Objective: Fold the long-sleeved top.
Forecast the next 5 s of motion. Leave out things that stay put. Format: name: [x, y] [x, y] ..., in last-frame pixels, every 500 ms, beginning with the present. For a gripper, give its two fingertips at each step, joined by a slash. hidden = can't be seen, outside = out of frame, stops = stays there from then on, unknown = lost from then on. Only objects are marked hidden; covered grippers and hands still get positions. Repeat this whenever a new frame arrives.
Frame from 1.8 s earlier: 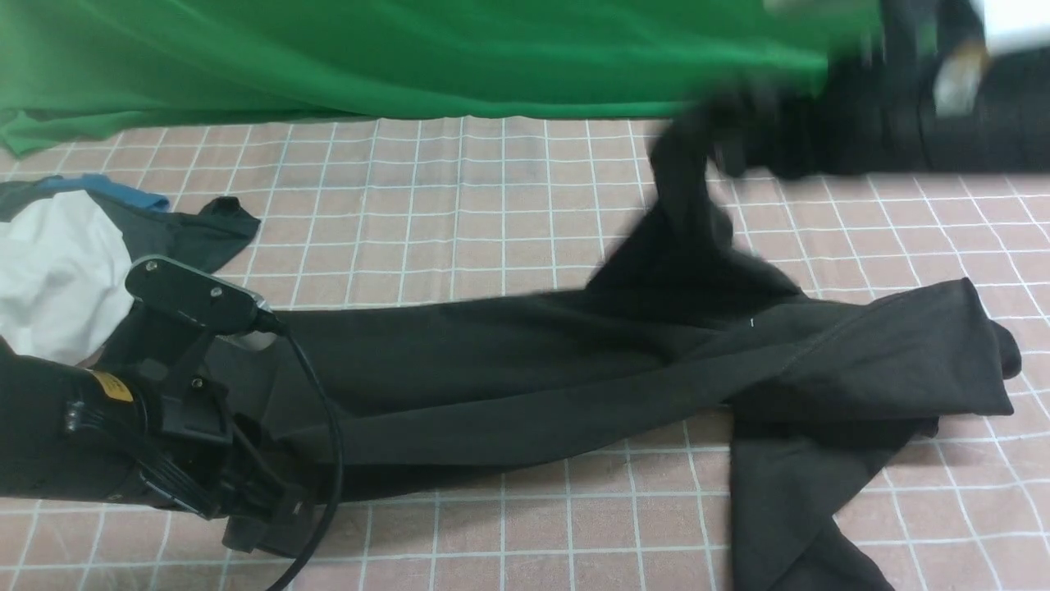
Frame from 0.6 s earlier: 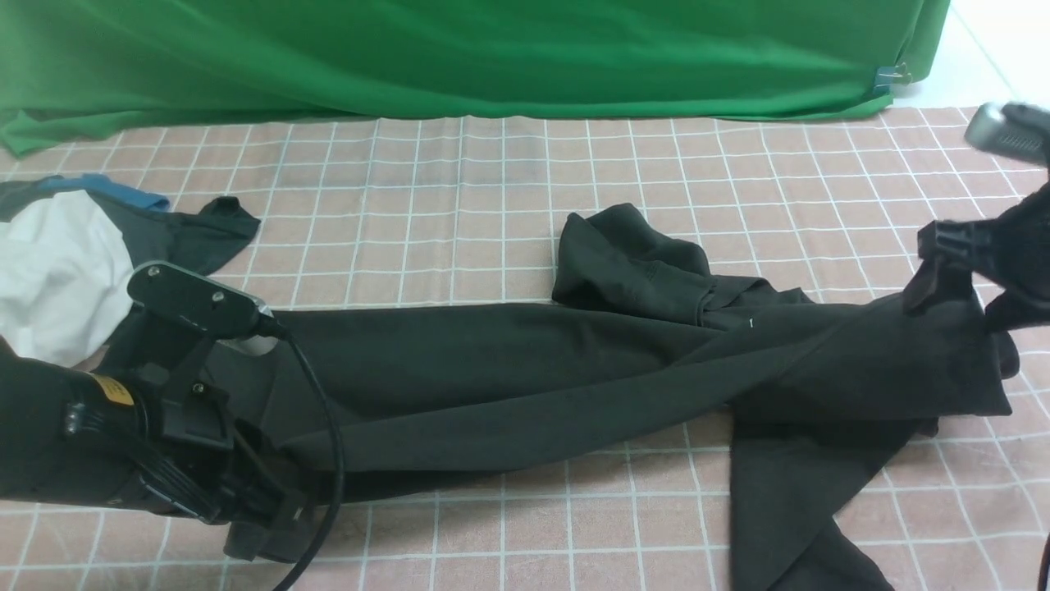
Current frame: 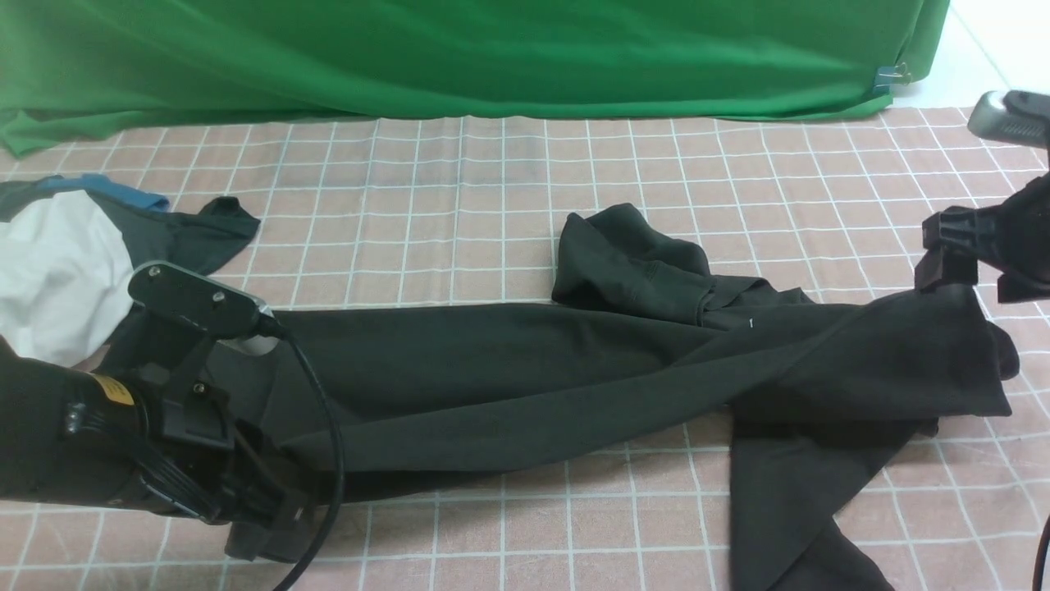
black long-sleeved top: [661, 384] [661, 384] [658, 361] [617, 230] [562, 236] [607, 211] [758, 89] [774, 149] [651, 346] [655, 338] [653, 335]
robot's left gripper: [279, 468]/[283, 471] [280, 468]/[285, 471] [281, 470]/[285, 472] outside outside outside outside [136, 90]/[141, 95] [98, 461]/[102, 467] [180, 411]/[183, 415] [205, 429]/[208, 433]
robot's right gripper: [924, 279]/[999, 293] [911, 293]/[961, 305] [938, 276]/[943, 276] outside outside outside outside outside outside outside [925, 347]/[974, 335]

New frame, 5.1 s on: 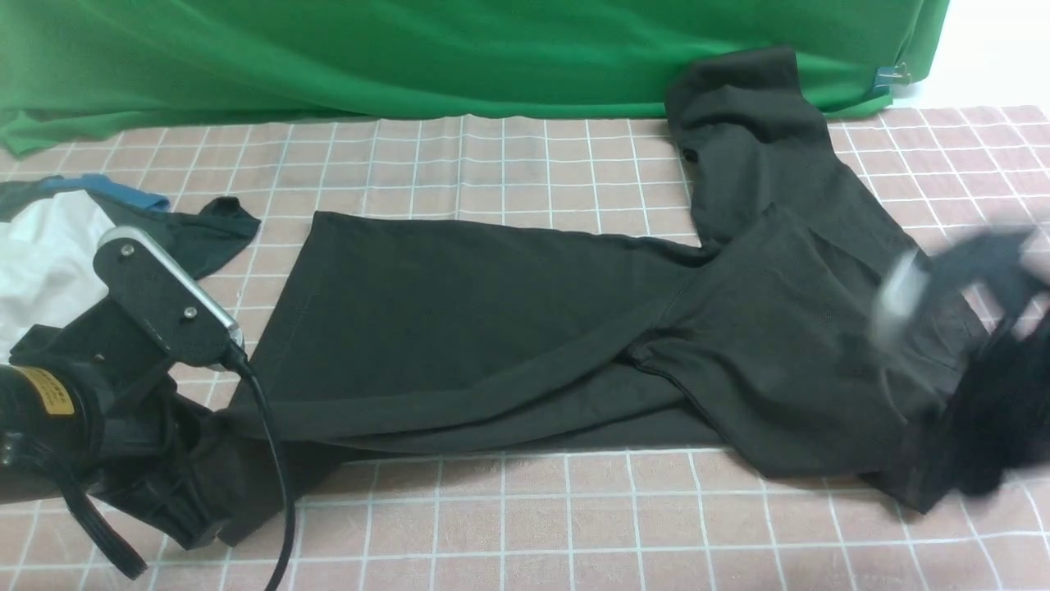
black long-sleeved top: [651, 335] [651, 335] [651, 335] [650, 348] [647, 369] [644, 390] [634, 394] stops
robot's left gripper: [206, 428]/[209, 432] [210, 429]/[214, 433] [211, 429]/[215, 433] [204, 432]/[208, 436] [203, 426]/[207, 430] [179, 463]/[182, 467] [104, 584]/[108, 589] [114, 588]/outside [120, 589]/outside [126, 581]/[129, 586] [140, 566]/[144, 570]
robot's right gripper: [899, 458]/[941, 435] [886, 514]/[936, 477] [902, 487]/[924, 473] outside outside outside [842, 429]/[847, 418] [642, 262]/[647, 252] [556, 182]/[561, 172] [539, 211]/[574, 153] [552, 358]/[583, 302]

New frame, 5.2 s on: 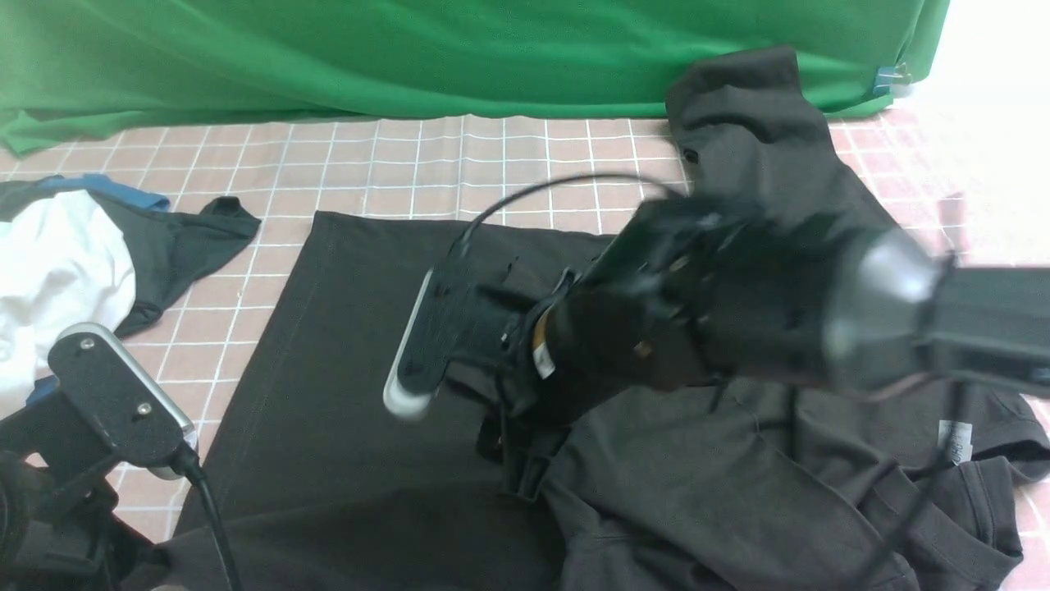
robot's left gripper: [143, 566]/[147, 570] [146, 567]/[150, 572] [147, 566]/[151, 570] [148, 563]/[152, 568] [148, 563]/[151, 568] [159, 549]/[163, 554] [163, 550]/[167, 555] outside outside outside outside
robot's right gripper: [504, 440]/[528, 369] [525, 409]/[536, 376] [516, 287]/[520, 278] [543, 153]/[567, 120] [751, 301]/[786, 267] outside/[906, 535] outside/[898, 555] outside outside outside [999, 386]/outside

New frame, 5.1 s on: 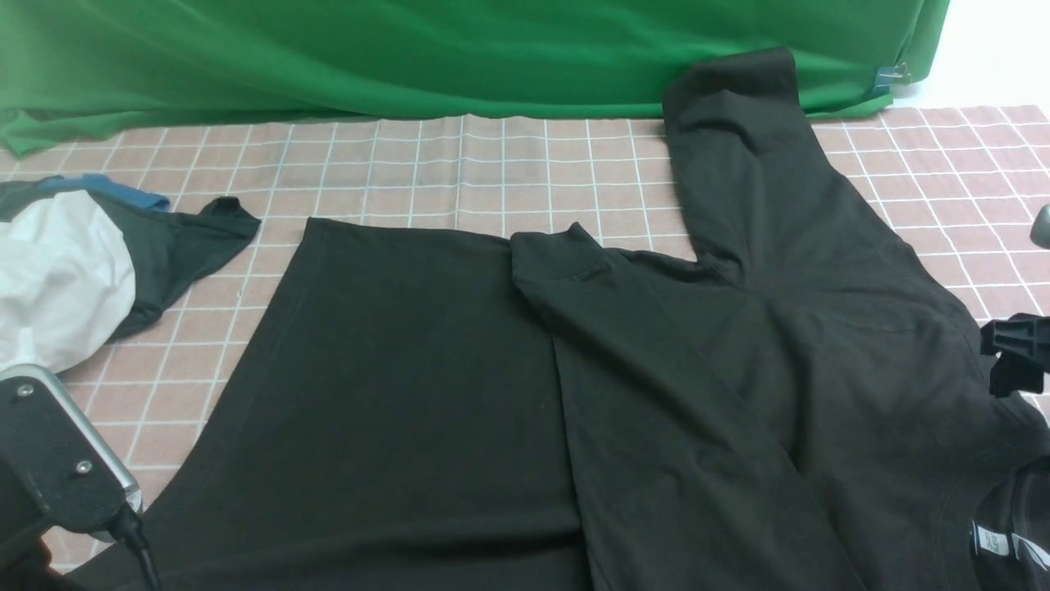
robot's right gripper: [1000, 382]/outside [995, 403]/[1028, 410] [1029, 297]/[1036, 298] [1012, 300]/outside outside/[856, 556] outside outside outside [546, 319]/[599, 281] [504, 270]/[548, 244] [507, 295]/[546, 274]

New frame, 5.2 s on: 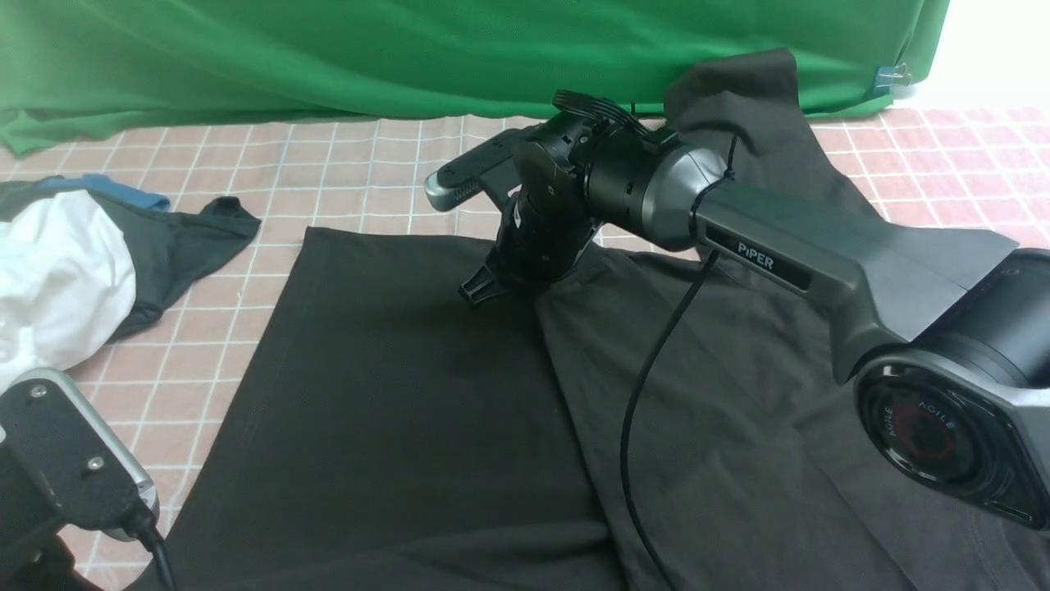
robot's right gripper: [524, 286]/[532, 281] [482, 239]/[489, 234] [398, 265]/[408, 258] [442, 313]/[490, 278] outside/[630, 567] outside/[627, 575] outside outside outside outside outside

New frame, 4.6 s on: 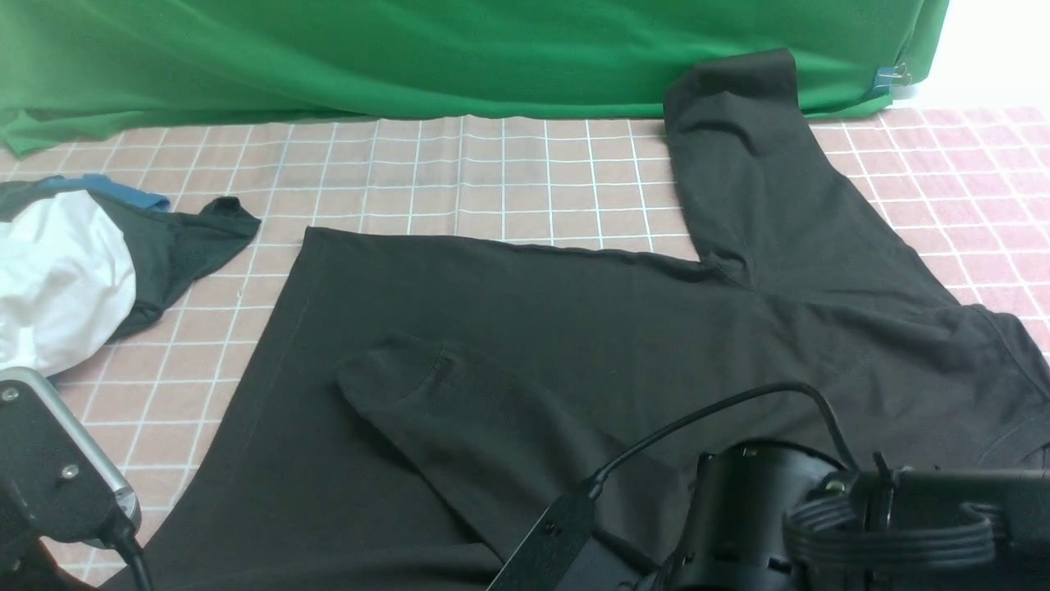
black long-sleeved top: [630, 402] [630, 402] [630, 402] [630, 402] [630, 402] [630, 402] [630, 402] [630, 402] [625, 409] [619, 418] [614, 427]
robot's right gripper: outside outside [728, 276]/[784, 260] [824, 153]/[875, 148] [801, 88]/[845, 91] [769, 116]/[812, 125] [764, 142]/[769, 142] [754, 74]/[759, 74] [767, 357]/[778, 355] [745, 271]/[813, 269] [668, 207]/[715, 210]

